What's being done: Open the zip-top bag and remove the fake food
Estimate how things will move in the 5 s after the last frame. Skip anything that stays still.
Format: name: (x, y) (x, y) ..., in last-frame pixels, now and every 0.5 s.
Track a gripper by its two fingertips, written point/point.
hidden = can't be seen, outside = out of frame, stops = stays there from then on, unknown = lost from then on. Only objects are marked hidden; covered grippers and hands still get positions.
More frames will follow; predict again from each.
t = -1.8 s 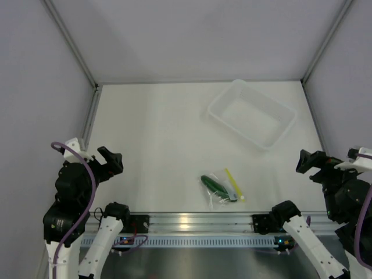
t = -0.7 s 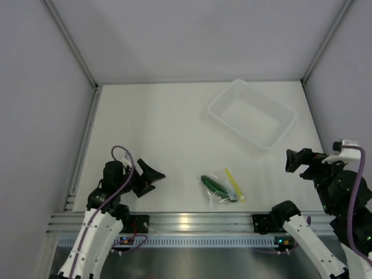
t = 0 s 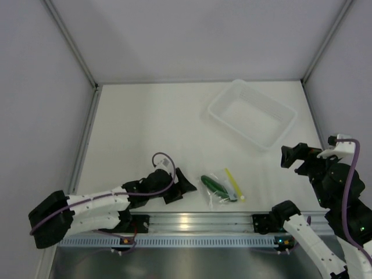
clear zip-top bag with yellow seal: (221, 188) (222, 187) (223, 186) (210, 170) (204, 167) (205, 170) (207, 167) (211, 157) (215, 159) (215, 171) (214, 176)
green fake cucumber: (218, 188) (219, 188) (219, 188) (206, 171) (200, 166) (201, 168) (203, 167) (206, 161) (211, 165) (212, 176) (212, 181)
robot's left gripper: (182, 196)/(195, 188) (205, 196)/(215, 190) (212, 194)/(212, 194) (201, 173)/(201, 173) (196, 174)/(196, 174) (194, 174)/(194, 174) (197, 175)/(197, 175) (194, 168)/(197, 181) (180, 152)/(192, 166) (198, 151)/(208, 168) (210, 168)/(211, 173)
robot's right gripper: (284, 146)/(309, 150) (282, 147)/(307, 149) (283, 147)/(308, 149) (255, 152)/(275, 152) (230, 156)/(241, 158) (222, 158)/(225, 166) (216, 162)/(216, 163) (218, 154)/(218, 154) (224, 155)/(224, 155) (218, 175)/(218, 175) (218, 174)/(218, 174)

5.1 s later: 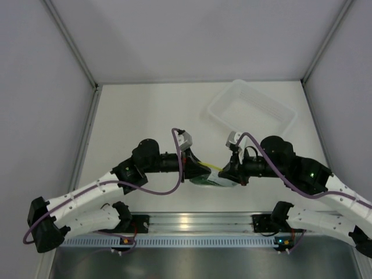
clear zip-top bag with yellow seal: (214, 176) (213, 171) (211, 174) (211, 181) (212, 181) (212, 179) (212, 178) (209, 171) (212, 177) (206, 181) (206, 178)
robot's left gripper: (211, 170)/(211, 170) (204, 164)/(204, 164) (202, 169)/(202, 169) (203, 177)/(203, 177) (203, 176)/(203, 176) (203, 173)/(203, 173) (205, 170)/(204, 175) (194, 145)/(201, 168) (218, 150)/(218, 174) (221, 170)/(220, 175) (220, 168)/(219, 174)
robot's right gripper: (218, 174)/(219, 174) (231, 173)/(236, 163) (241, 168)/(245, 159) (239, 174)/(240, 168) (236, 180)/(236, 178) (238, 181)/(238, 178) (239, 178)/(239, 178) (230, 167)/(230, 167) (220, 171)/(220, 171) stops

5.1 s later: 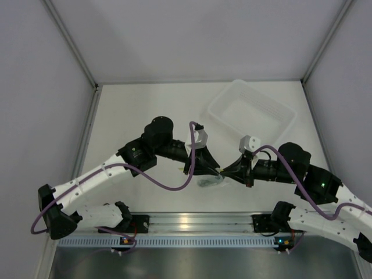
clear zip-top bag with yellow seal: (206, 178) (210, 178) (220, 178) (230, 179) (226, 182) (223, 189) (223, 187) (223, 186) (223, 186) (223, 185) (224, 183)
green fake cucumber: (211, 180) (215, 181) (223, 182) (232, 182) (230, 184) (228, 192) (228, 190) (228, 189) stops
robot's left gripper: (220, 168)/(219, 173) (219, 168)/(219, 168) (213, 165)/(213, 165) (204, 165)/(204, 165) (205, 159)/(205, 177) (213, 153)/(212, 168) (217, 163)/(216, 174) (218, 163)/(217, 173) (217, 163)/(216, 173) (217, 165)/(216, 174) (219, 169)/(218, 175)
robot's right gripper: (220, 172)/(220, 172) (222, 169)/(222, 169) (233, 166)/(233, 166) (246, 165)/(246, 165) (243, 171)/(243, 171) (239, 178)/(239, 178) stops

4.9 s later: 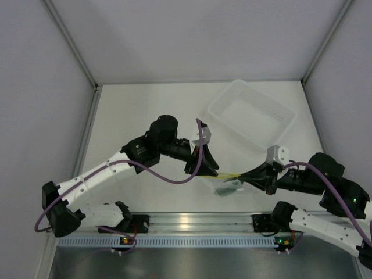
clear zip-top bag with yellow seal: (224, 184) (225, 181) (212, 147) (200, 134) (200, 136) (202, 136) (202, 141) (206, 148) (210, 155) stops
green fake cucumber: (229, 187) (229, 185) (213, 150) (199, 137) (199, 137) (201, 138) (202, 142) (205, 149) (209, 157) stops
robot's left gripper: (219, 168)/(218, 175) (220, 174)/(220, 174) (211, 140)/(211, 140) (196, 130)/(196, 130) (200, 134)/(200, 134) (202, 134)/(202, 134) (192, 135)/(192, 135) (194, 141)/(194, 141) (202, 148)/(202, 148) (207, 145)/(207, 145) (210, 148)/(210, 148)
robot's right gripper: (238, 176)/(238, 176) (236, 174)/(236, 173) (233, 154)/(244, 147) (212, 140)/(225, 138) (202, 134)/(214, 133) (206, 130)/(212, 130) (214, 136)/(214, 136) (215, 145)/(216, 145) (220, 149)/(223, 149) (221, 146)/(224, 145) (215, 142)/(217, 142)

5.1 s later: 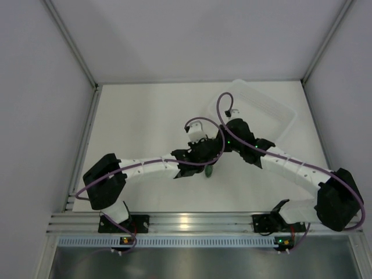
clear zip-top bag with yellow seal: (212, 155) (212, 162) (208, 161) (215, 157) (222, 161) (221, 165) (218, 167) (211, 172) (209, 173) (222, 165) (219, 167)
green fake cucumber: (211, 158) (210, 163) (206, 162) (213, 158) (219, 163) (218, 166) (216, 168) (209, 172) (207, 173) (221, 166) (217, 168)
robot's left gripper: (210, 148)/(210, 148) (212, 152)/(212, 152) (211, 155)/(211, 155) (220, 146)/(220, 146) (217, 151)/(217, 151) (215, 155)/(215, 155) (216, 156)/(216, 156) (211, 160)/(211, 160) (213, 162)/(213, 162) (226, 155)/(226, 155) (213, 156)/(213, 156)
robot's right gripper: (213, 143)/(215, 143) (211, 145)/(214, 146) (211, 150)/(214, 150) (228, 155)/(230, 155) (239, 148)/(241, 148) (230, 149)/(231, 149) (218, 153)/(220, 153) (216, 162)/(219, 161) (214, 159)/(218, 158) (230, 158)/(233, 158) (241, 148)/(244, 148)

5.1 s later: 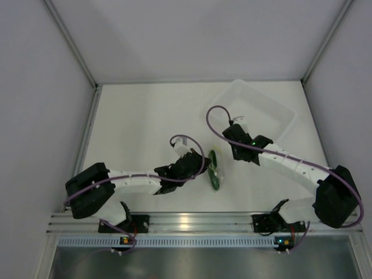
clear zip-top bag with yellow seal: (216, 169) (216, 172) (215, 172) (216, 165) (223, 154) (232, 146) (239, 139) (239, 146) (237, 147) (239, 144) (240, 144)
green fake cucumber: (214, 170) (214, 173) (214, 173) (214, 165) (221, 152) (228, 144) (234, 139) (233, 144) (233, 148) (236, 145) (238, 144)
robot's left gripper: (210, 160)/(210, 160) (207, 164)/(207, 164) (213, 163)/(213, 163) (218, 154)/(218, 154) (230, 149)/(230, 149) (242, 144)/(242, 144) (245, 143)/(245, 143) (245, 147)/(245, 147) (245, 146)/(245, 146) (246, 143)/(246, 143) (242, 140)/(242, 140)
robot's right gripper: (239, 153)/(242, 152) (217, 150)/(219, 149) (209, 157)/(211, 157) (218, 161)/(219, 161) (220, 157)/(222, 158) (230, 148)/(232, 148) (232, 144)/(236, 146) (242, 139)/(245, 141) (239, 137)/(247, 139) (240, 133)/(247, 134) (236, 130)/(247, 131)

